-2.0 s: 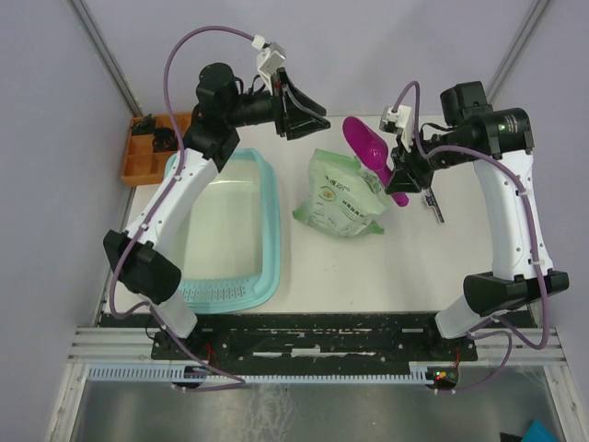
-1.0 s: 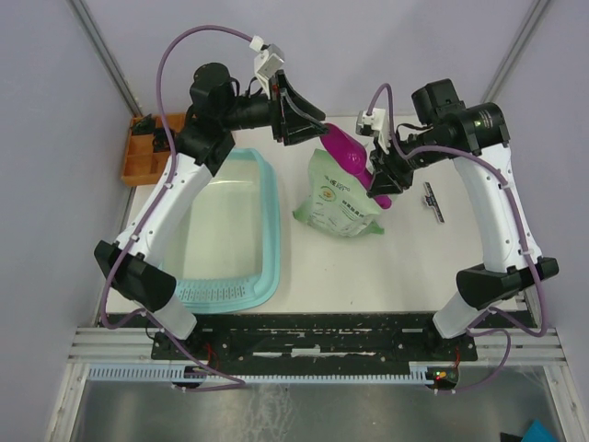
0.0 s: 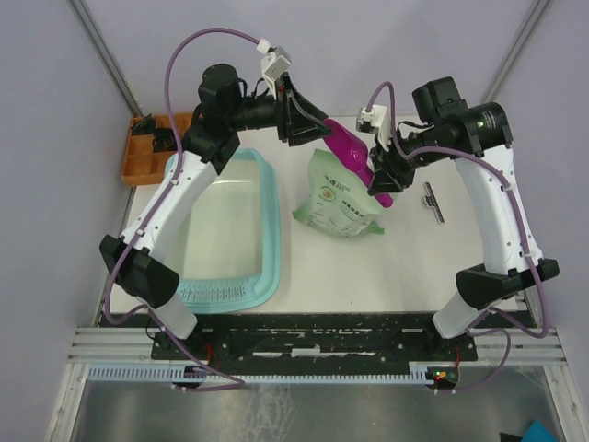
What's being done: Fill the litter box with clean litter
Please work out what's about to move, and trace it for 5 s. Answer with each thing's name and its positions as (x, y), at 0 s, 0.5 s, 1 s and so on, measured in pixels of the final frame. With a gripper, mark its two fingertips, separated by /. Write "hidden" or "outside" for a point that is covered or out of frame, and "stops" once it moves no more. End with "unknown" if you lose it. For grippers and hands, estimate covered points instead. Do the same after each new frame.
magenta plastic scoop: (355, 157) (335, 206) (315, 254) (317, 327) (317, 327) (317, 327) (317, 327) (317, 327) (301, 303) (315, 277) (325, 224)
robot's left gripper: (329, 118)/(333, 131) (333, 120)/(336, 128) (334, 121)/(336, 126) (329, 117)/(333, 123) (290, 102)/(300, 107) (224, 100)/(241, 103) (225, 116)/(241, 118) (221, 123)/(237, 125) (217, 127)/(235, 130) (254, 112)/(270, 116) (270, 87)/(285, 97)
robot's right gripper: (368, 190)/(370, 184) (365, 191)/(366, 186) (365, 197)/(371, 182) (369, 218)/(372, 203) (383, 279)/(379, 258) (363, 289)/(352, 270) (336, 293)/(325, 277) (336, 300)/(326, 284) (323, 286)/(323, 285) (353, 268)/(352, 264) (380, 238)/(380, 233)

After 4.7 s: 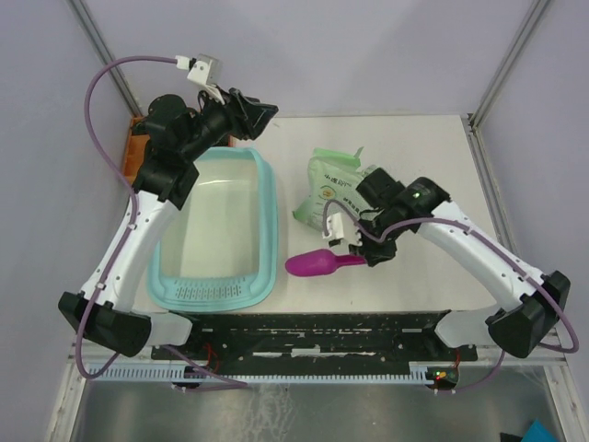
magenta plastic scoop: (329, 262) (322, 196) (333, 160) (356, 150) (366, 129) (366, 112) (364, 114) (362, 119) stops
robot's left gripper: (260, 100)/(277, 107) (272, 92)/(289, 106) (261, 109)/(279, 128) (303, 104)/(309, 107) (314, 103)/(313, 104) (317, 112)/(320, 112) (318, 92)/(320, 94) (327, 97)/(327, 99) (330, 103)/(330, 105) (334, 111)/(333, 111) (335, 109)/(335, 109)
robot's right gripper: (368, 262)/(368, 257) (369, 206)/(370, 200) (361, 178)/(362, 173) (395, 193)/(398, 187) (403, 149)/(406, 144) (405, 125)/(408, 120) (403, 131)/(407, 126) (403, 134)/(406, 128) (402, 134)/(406, 128) (401, 135)/(405, 128) (410, 137)/(427, 115)

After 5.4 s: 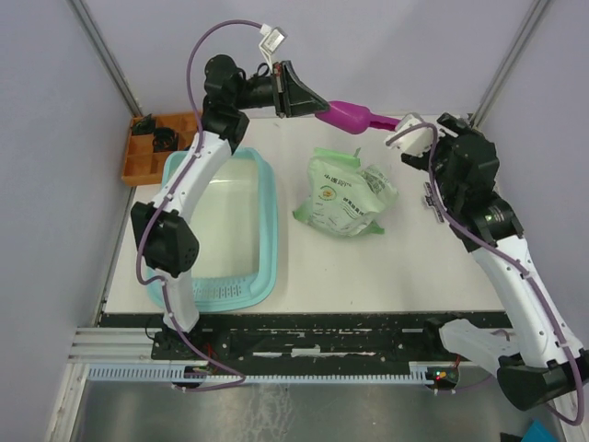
magenta plastic scoop: (357, 118) (327, 109) (335, 117) (326, 140) (358, 142) (368, 144) (376, 145) (383, 148) (390, 150) stops
robot's left gripper: (329, 105)/(329, 105) (306, 105)/(306, 105) (319, 132)/(319, 132) (325, 169)/(325, 169) (363, 178)/(363, 178) (370, 177)/(370, 177) (375, 179)/(375, 179) (382, 184)/(382, 184) (385, 188)/(385, 188) (387, 195)/(387, 195) (383, 194)/(383, 194)
robot's right gripper: (436, 142)/(460, 119) (413, 131)/(436, 116) (388, 148)/(406, 142) (419, 95)/(416, 109) (396, 79)/(391, 90) (383, 92)/(379, 105) (379, 91)/(375, 103) (394, 86)/(391, 98) (401, 87)/(398, 100) (413, 83)/(410, 95) (413, 85)/(410, 97)

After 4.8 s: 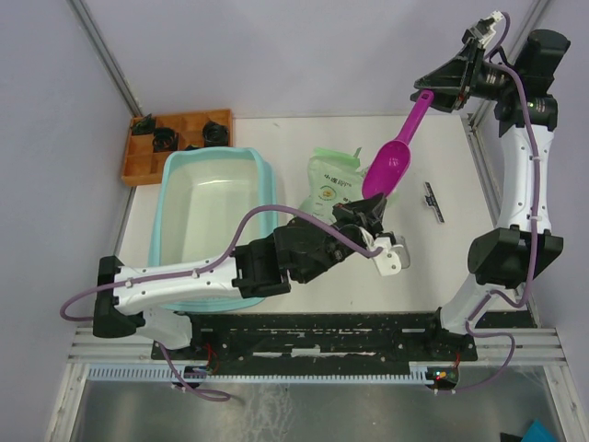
magenta plastic scoop: (394, 151) (393, 151) (388, 156) (387, 150) (398, 153) (395, 146) (390, 139) (400, 148) (400, 149) (390, 145) (384, 131)
robot's left gripper: (384, 194)/(384, 194) (383, 193)/(383, 193) (380, 194)/(380, 194) (380, 190)/(380, 190) (389, 194)/(389, 194) (382, 178)/(382, 178) (384, 181)/(384, 181) (392, 187)/(392, 187) (390, 189)/(390, 189) (369, 170)/(369, 171) (354, 147)/(355, 150)
robot's right gripper: (413, 84)/(410, 96) (414, 83)/(410, 95) (415, 84)/(411, 96) (414, 90)/(409, 103) (415, 92)/(410, 104) (414, 100)/(410, 110) (415, 99)/(410, 110) (413, 98)/(409, 109) (412, 102)/(409, 107) (412, 106)/(411, 112) (415, 104)/(414, 109)

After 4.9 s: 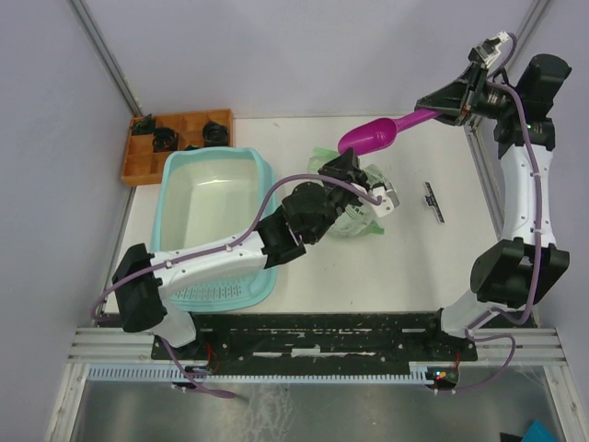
magenta plastic scoop: (384, 132) (384, 127) (384, 124) (384, 123) (384, 124) (383, 122) (381, 117) (377, 120) (374, 132) (376, 138) (378, 139)
robot's left gripper: (354, 149)/(355, 151) (348, 135)/(350, 138) (347, 131)/(349, 133) (352, 132)/(353, 134) (351, 135)/(352, 138) (355, 140)/(356, 143) (356, 145)/(357, 146) (350, 148)/(350, 148) (347, 158)/(347, 158) (349, 161)/(349, 161) (351, 161)/(351, 161)
robot's right gripper: (415, 104)/(414, 108) (414, 112)/(413, 117) (415, 113)/(414, 117) (414, 120)/(410, 128) (412, 121)/(410, 126) (411, 120)/(408, 127) (411, 115)/(407, 126) (413, 110)/(408, 121) (413, 108)/(409, 118) (411, 114)/(407, 124) (411, 115)/(408, 123)

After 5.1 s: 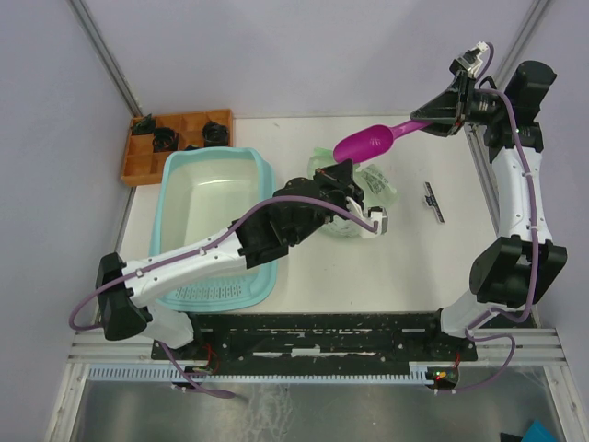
magenta plastic scoop: (378, 139) (381, 140) (380, 136) (384, 126) (393, 104) (418, 86) (439, 81) (436, 172) (450, 170) (432, 172) (421, 181)
robot's left gripper: (352, 162)/(352, 162) (354, 162)/(354, 162) (348, 155)/(348, 155) (346, 145)/(346, 146) (336, 112)/(351, 135) (305, 79)/(334, 101) (310, 92)/(338, 112) (299, 92)/(323, 106) (322, 124)/(336, 137) (319, 144)/(330, 155) (335, 152)/(344, 162)
robot's right gripper: (411, 116)/(408, 123) (410, 120)/(408, 125) (409, 126)/(407, 130) (408, 128)/(407, 131) (416, 108)/(414, 113) (439, 78)/(438, 83) (457, 75)/(462, 78) (448, 166)/(454, 169) (471, 162)/(476, 166) (456, 165)/(460, 168) (442, 174)/(446, 177)

